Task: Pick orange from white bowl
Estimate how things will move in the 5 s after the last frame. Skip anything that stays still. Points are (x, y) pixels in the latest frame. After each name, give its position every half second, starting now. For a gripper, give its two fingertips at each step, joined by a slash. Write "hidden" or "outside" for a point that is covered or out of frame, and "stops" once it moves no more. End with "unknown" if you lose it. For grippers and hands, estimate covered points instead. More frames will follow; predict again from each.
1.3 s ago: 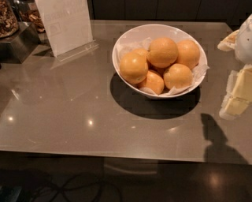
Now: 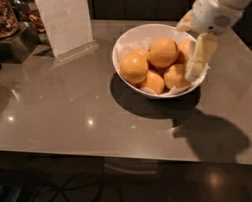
orange: (163, 52) (163, 52) (163, 52) (163, 52) (162, 53) (162, 53) (161, 53) (160, 53) (157, 50) (165, 51) (174, 51)
robot gripper: (190, 79)/(178, 28) (181, 69)/(171, 21) (177, 71)/(170, 24) (169, 77)/(164, 35) (165, 78)/(161, 39) (163, 77)/(160, 40) (160, 75)/(159, 42) (159, 71)/(158, 43) (157, 67)/(156, 38) (164, 72)/(163, 36) (172, 77)/(170, 34)

